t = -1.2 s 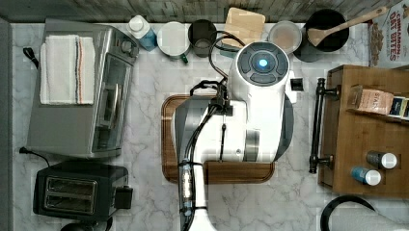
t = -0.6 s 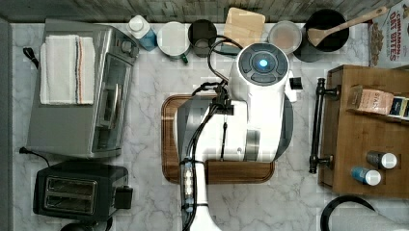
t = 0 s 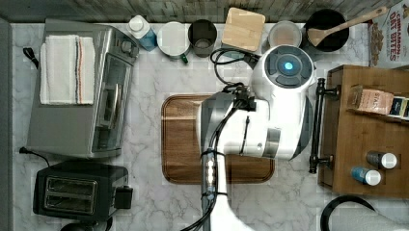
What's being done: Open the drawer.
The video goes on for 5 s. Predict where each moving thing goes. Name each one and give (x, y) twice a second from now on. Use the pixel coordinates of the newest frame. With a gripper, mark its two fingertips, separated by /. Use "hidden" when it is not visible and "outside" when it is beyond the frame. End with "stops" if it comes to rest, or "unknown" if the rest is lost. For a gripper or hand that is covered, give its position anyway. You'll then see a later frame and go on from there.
gripper: (275, 107)/(244, 98) (306, 103)/(276, 92) (338, 114)/(308, 105) (334, 132)/(305, 125) (330, 122)/(301, 119) (328, 123)/(299, 120) (323, 126)/(296, 121) (326, 120)/(299, 113) (322, 128)/(297, 121) (320, 133)/(295, 126) (316, 130)/(291, 121)

